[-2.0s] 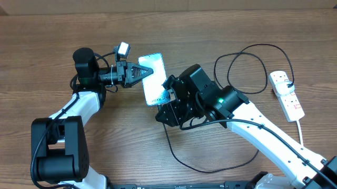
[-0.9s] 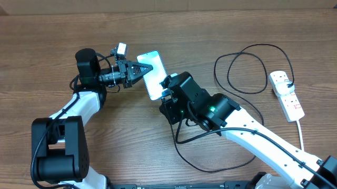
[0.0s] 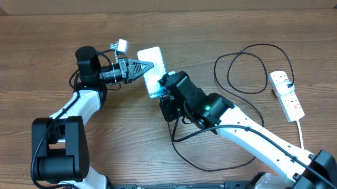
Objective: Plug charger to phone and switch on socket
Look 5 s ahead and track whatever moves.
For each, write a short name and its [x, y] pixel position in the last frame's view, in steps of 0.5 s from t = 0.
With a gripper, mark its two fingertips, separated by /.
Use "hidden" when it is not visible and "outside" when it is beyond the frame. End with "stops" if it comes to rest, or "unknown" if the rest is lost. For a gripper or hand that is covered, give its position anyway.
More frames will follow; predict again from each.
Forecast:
blue-screen smartphone: [154, 72] [153, 69] [154, 69] [164, 76] [176, 98] [152, 101] [157, 109] [157, 109] [157, 108] [158, 106] [158, 106]
robot's left gripper: [153, 66]/[153, 66] [155, 68]/[155, 68] [156, 70]/[156, 70] [163, 74]/[163, 74] [179, 101]/[179, 101] [154, 101]/[154, 101] [157, 111]/[159, 110] [155, 109]/[159, 108] [153, 107]/[158, 104] [154, 108]/[162, 108] [153, 106]/[163, 106]
robot's right gripper: [163, 103]/[163, 103] [163, 99]/[163, 99] [162, 99]/[165, 97] [165, 107]/[190, 97] [209, 106]/[241, 102] [207, 101]/[239, 101] stops

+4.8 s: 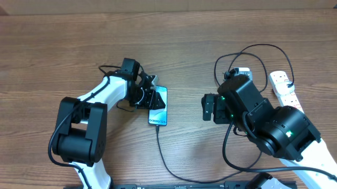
blue-screen smartphone: [158, 106] [159, 106] [159, 106] [159, 105] [159, 105] [154, 106] [151, 106] stops
robot's left gripper: [153, 106]/[162, 107] [153, 106]/[163, 105] [153, 106]/[163, 104] [148, 103]/[160, 101] [137, 100]/[158, 97] [116, 103]/[140, 100] [134, 70]/[159, 75] [101, 96]/[127, 85] [47, 114]/[81, 97] [35, 124]/[70, 105] [34, 125]/[69, 105]
robot's right gripper: [206, 102]/[238, 101] [206, 102]/[238, 101] [206, 102]/[238, 101] [206, 102]/[238, 101] [204, 99]/[234, 105] [200, 103]/[230, 109] [223, 104]/[250, 120] [267, 103]/[282, 121] [319, 109]/[319, 109] [318, 101]/[318, 101] [313, 88]/[313, 88]

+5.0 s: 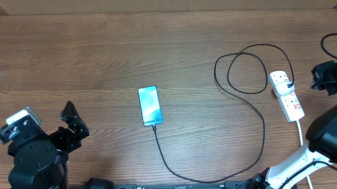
robot's left gripper: [34, 125]/[69, 105] [34, 125]/[69, 105] [34, 125]/[69, 105] [34, 125]/[69, 105] [34, 125]/[69, 105] [34, 125]/[69, 105] [34, 125]/[69, 105] [34, 125]/[69, 105] [34, 125]/[69, 105] [32, 126]/[66, 106] [1, 167]/[32, 137]
robot's right gripper: [313, 88]/[313, 88] [298, 90]/[298, 90] [295, 93]/[295, 93] [295, 93]/[295, 93] [294, 94]/[294, 94] [293, 94]/[293, 94] [294, 94]/[294, 94] [293, 94]/[293, 94] [292, 95]/[292, 95] [320, 75]/[320, 75] outside

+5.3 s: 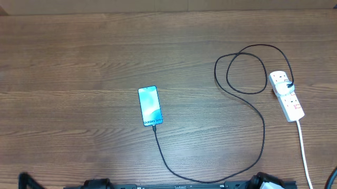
robot's left gripper: outside/[21, 175] outside outside outside outside outside stops
robot's right gripper: outside outside outside outside outside outside [285, 98]/[307, 102] [272, 100]/[292, 111] stops

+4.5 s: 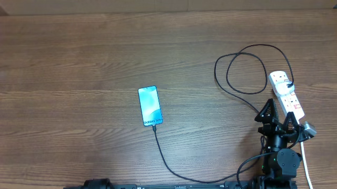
robot's left gripper: outside outside outside outside/[52, 168] [67, 125]/[89, 111] [85, 114]/[109, 108] [87, 112]/[115, 109] stops
robot's right gripper: [271, 101]/[290, 113] [272, 101]/[291, 112] [272, 101]/[291, 112] [272, 101]/[291, 112] [272, 101]/[291, 112] [272, 101]/[291, 112] [272, 101]/[291, 112] [272, 101]/[291, 112] [272, 101]/[291, 112] [254, 104]/[282, 107] [253, 104]/[281, 107]

